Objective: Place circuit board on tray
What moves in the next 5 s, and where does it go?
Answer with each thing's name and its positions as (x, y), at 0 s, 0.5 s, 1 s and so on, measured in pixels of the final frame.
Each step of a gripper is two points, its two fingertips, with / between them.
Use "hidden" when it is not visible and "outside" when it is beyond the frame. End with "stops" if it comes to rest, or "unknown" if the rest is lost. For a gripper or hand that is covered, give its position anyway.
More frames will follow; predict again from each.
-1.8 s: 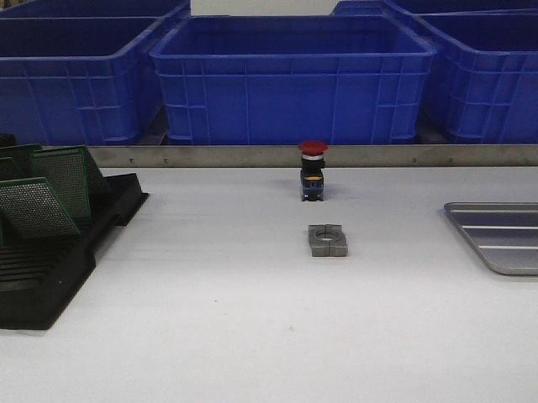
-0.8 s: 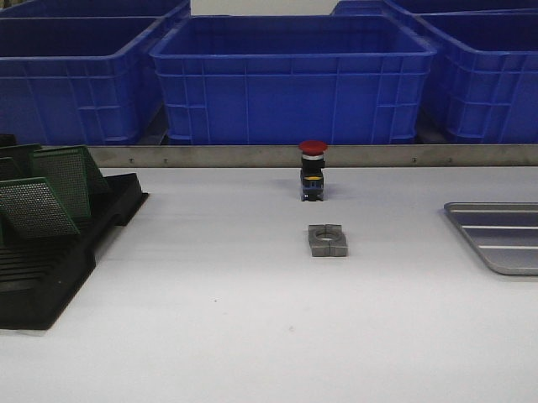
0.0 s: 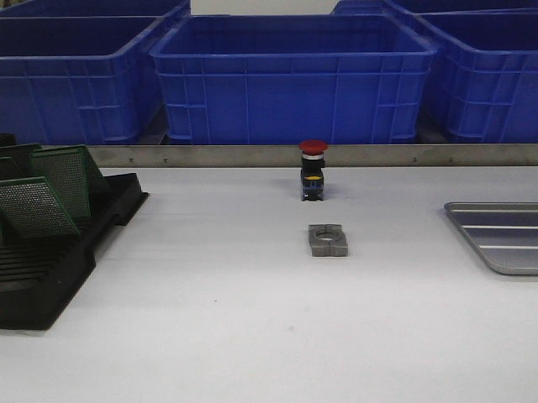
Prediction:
green perforated circuit board: (34, 208) (34, 208) (34, 208) (34, 208) (78, 186) (151, 148) (240, 128) (256, 140) (272, 151) stops
robot's left gripper: outside outside (39, 182)/(35, 219) (40, 200)/(39, 212) (27, 167)/(27, 169) (61, 112)/(62, 113) (228, 117)/(229, 117) (275, 143)/(276, 143) stops
robot's right gripper: outside outside outside outside outside outside outside outside outside outside (399, 103)/(422, 86)

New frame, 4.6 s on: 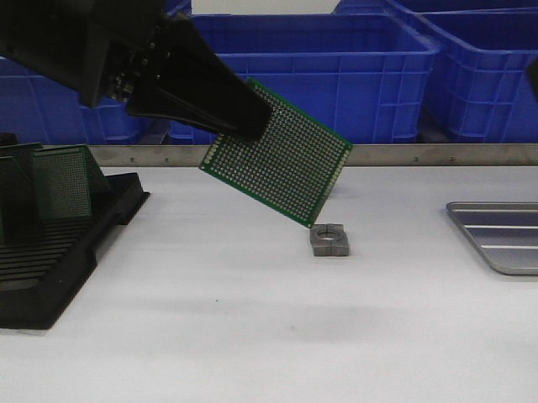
green perforated circuit board: (276, 153) (276, 153) (274, 155) (288, 154) (369, 142) (457, 143) (534, 174) (533, 245) stops
robot's left gripper: (275, 143)/(276, 143) (275, 143)/(276, 143) (275, 143)/(276, 143) (271, 143)/(276, 143) (251, 130)/(296, 127) (250, 121)/(296, 116) (250, 121)/(296, 115) (250, 121)/(296, 115) (119, 27)/(113, 87) outside outside
robot's right gripper: outside (377, 113)/(399, 92) (290, 155)/(311, 143) (293, 171)/(296, 169) (330, 156)/(331, 156) (518, 148)/(520, 148) outside (516, 154)/outside (501, 88)/outside stops

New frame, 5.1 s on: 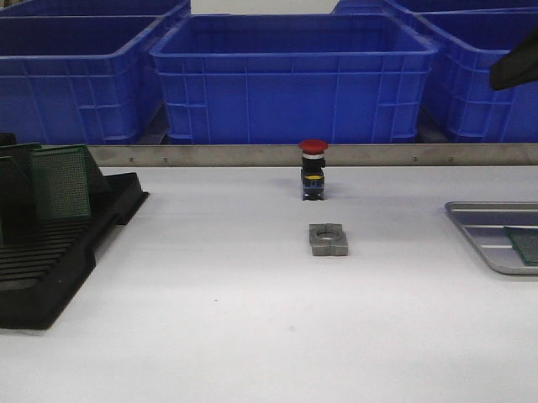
green perforated circuit board: hidden hidden hidden hidden hidden (254, 134) (272, 160) (273, 167) (303, 161) (441, 151) (528, 188)
robot's left gripper: outside outside outside outside (86, 82)/(86, 82) (229, 96)/(229, 97) (280, 142)/(280, 142) (282, 140)/(282, 140) (288, 116)/(299, 132) (249, 48)/(265, 47) (252, 47)/(267, 45)
robot's right gripper: (500, 84)/outside (500, 84)/outside (498, 82)/outside (497, 82)/outside (459, 48)/(488, 63) (328, 79)/(346, 67) (296, 140)/(310, 119) (298, 189)/(302, 183) (307, 188)/(308, 188) (462, 163)/(463, 163) outside

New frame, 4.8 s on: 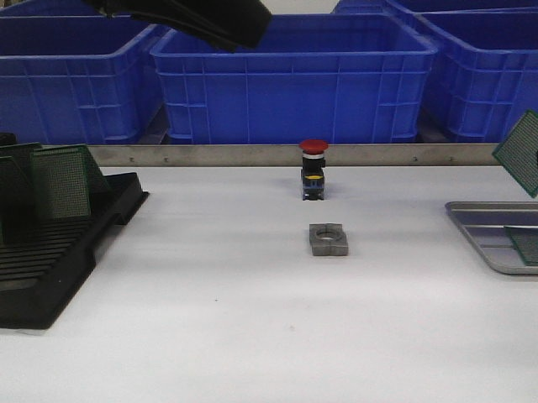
green perforated circuit board: (531, 154) (523, 238) stops
robot's left gripper: (252, 47)/(267, 45) (252, 48)/(267, 45) (222, 6)/(225, 5) outside outside outside outside outside outside outside outside
robot's right gripper: outside (523, 169)/outside (505, 149)/(513, 154) (535, 61)/(535, 61) outside outside outside outside stops

